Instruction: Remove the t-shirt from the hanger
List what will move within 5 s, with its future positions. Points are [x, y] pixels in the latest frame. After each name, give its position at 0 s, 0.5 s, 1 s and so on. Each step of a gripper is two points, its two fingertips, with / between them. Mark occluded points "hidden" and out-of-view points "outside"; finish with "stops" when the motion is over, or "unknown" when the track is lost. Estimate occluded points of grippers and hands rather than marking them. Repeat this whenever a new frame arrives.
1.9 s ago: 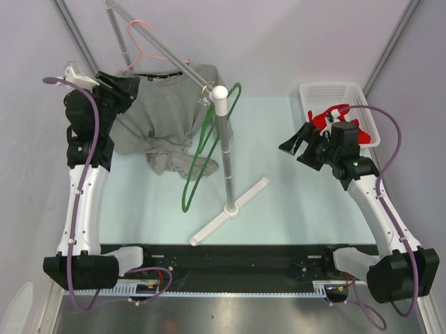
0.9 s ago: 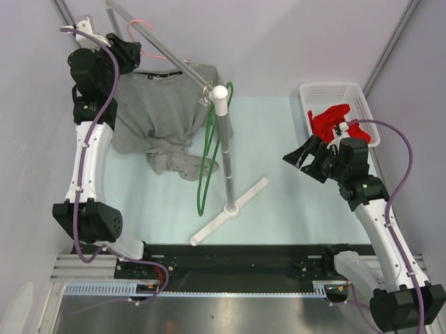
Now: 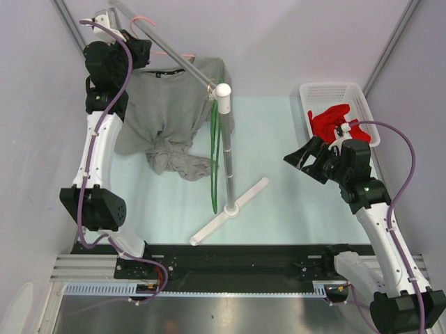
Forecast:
grey t-shirt: [169, 115] [168, 115] [166, 118] [159, 141] [179, 162] [183, 166] [183, 167] [192, 168] [197, 172] [194, 176] [192, 178]
pink hanger: [157, 64] [153, 66] [148, 70] [147, 111] [176, 143] [183, 149] [183, 151] [183, 152] [185, 152] [186, 153] [193, 157]
green hanger: [215, 141] [213, 142] [211, 142] [212, 140] [208, 138] [207, 133] [208, 135] [208, 135] [210, 138] stops
robot's left gripper: [149, 41]/[150, 41] [147, 43]/[147, 43] [135, 41]/[135, 41] [130, 89]/[130, 89] [169, 134]/[169, 134] [173, 135]/[173, 135] [172, 137]/[172, 137] [170, 138]/[170, 138] [170, 140]/[170, 140] [171, 139]/[171, 139] [179, 141]/[179, 141]
robot's right gripper: [286, 158]/[302, 168] [286, 159]/[302, 169] [286, 159]/[302, 170] [284, 160]/[301, 171] [269, 150]/[281, 152] [241, 165]/[253, 157] [236, 159]/[237, 159] [256, 148]/[256, 148] [289, 162]/[289, 162] [253, 150]/[266, 155] [253, 153]/[260, 152]

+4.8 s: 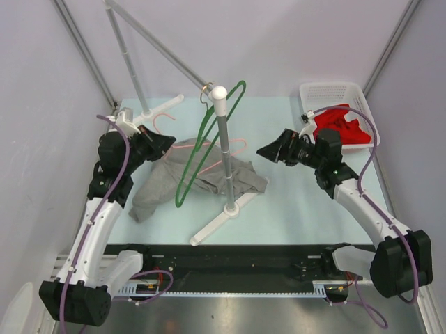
pink hanger: [187, 154] [195, 156] [199, 155] [205, 148] [221, 132] [215, 138] [205, 157] [188, 170] [161, 167] [148, 125] [150, 94]
robot's left gripper: [173, 138]/[173, 138] [183, 142]/[183, 142] [187, 139]/[187, 139] [197, 133]/[197, 133] [200, 140]/[206, 135] [173, 158]/[190, 151] [175, 177]/[192, 171] [191, 180]/[191, 180] [155, 183]/[155, 183] [140, 136]/[140, 136] [143, 107]/[143, 107]
robot's right gripper: [257, 151]/[269, 153] [245, 156]/[249, 155] [241, 149]/[241, 149] [250, 135]/[250, 135] [266, 123]/[266, 123] [261, 125]/[261, 125] [250, 135]/[250, 135] [244, 140]/[244, 140] [243, 140]/[250, 147] [256, 140]/[265, 145] [258, 141]/[267, 146]

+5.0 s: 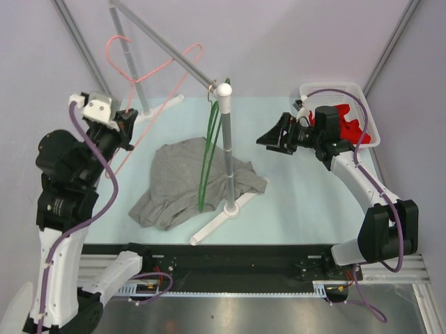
grey t-shirt: [193, 182] [193, 182] [193, 182] [193, 182] [193, 182] [193, 182] [193, 182] [193, 182] [194, 182] [195, 182] [204, 181]
pink hanger: [146, 93] [185, 107] [202, 125] [204, 131] [205, 132] [204, 130] [205, 138] [206, 132] [206, 136] [209, 132] [204, 132]
robot's left gripper: [137, 109]/[137, 109] [170, 116]/[170, 116] [188, 132]/[188, 132] [189, 138]/[189, 138] [182, 136]/[193, 148] [157, 128]/[180, 148] [113, 141]/[141, 139] [148, 162]/[169, 148] [181, 180]/[197, 165] [191, 186]/[208, 175] [207, 171]/[207, 171]
robot's right gripper: [258, 141]/[267, 146] [259, 143]/[268, 149] [260, 144]/[269, 150] [260, 145]/[269, 151] [260, 146]/[269, 152] [260, 146]/[270, 151] [261, 146]/[270, 152] [261, 148]/[271, 154] [263, 155]/[273, 161] [264, 157]/[274, 163] [260, 163]/[271, 169]

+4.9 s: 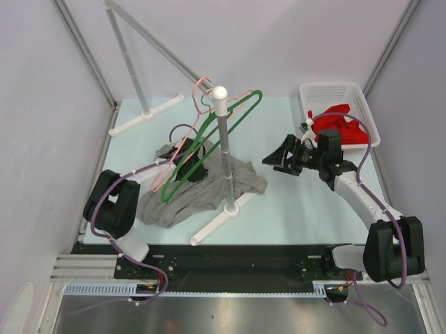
grey t-shirt: [197, 182] [220, 178] [231, 178] [233, 178] [239, 176] [263, 172] [301, 147] [324, 109] [332, 94] [335, 110] [336, 114]
robot's left gripper: [203, 176]/[206, 175] [233, 156]/[233, 156] [249, 164]/[249, 164] [248, 162]/[248, 162] [241, 177]/[240, 169] [223, 173]/[226, 163] [207, 185]/[212, 175] [188, 178]/[199, 169] [175, 177]/[190, 170] [176, 179]/[193, 173] [179, 180]/[196, 174]
robot's right gripper: [263, 161]/[273, 167] [253, 165]/[264, 170] [243, 178]/[256, 178] [236, 174]/[250, 170] [252, 171]/[252, 171] [280, 158]/[280, 158] [309, 119]/[309, 119] [345, 75]/[345, 75] [353, 63]/[353, 63] [348, 94]/[348, 94] [329, 102]/[329, 102]

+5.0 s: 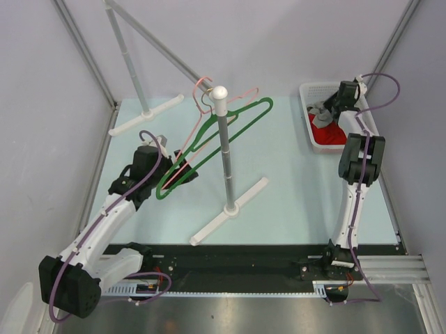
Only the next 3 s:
robot's left gripper: [179, 180]/[196, 174] [184, 180]/[201, 176] [193, 188]/[208, 185] [199, 197]/[212, 195] [201, 211]/[212, 209] [196, 210]/[204, 209] [196, 207]/[203, 205]
robot's right gripper: [328, 104]/[328, 104] [324, 104]/[326, 107] [328, 103]/[345, 114] [321, 121]/[343, 132] [257, 186]/[277, 190] [275, 204]/[288, 212] [274, 199]/[284, 207]

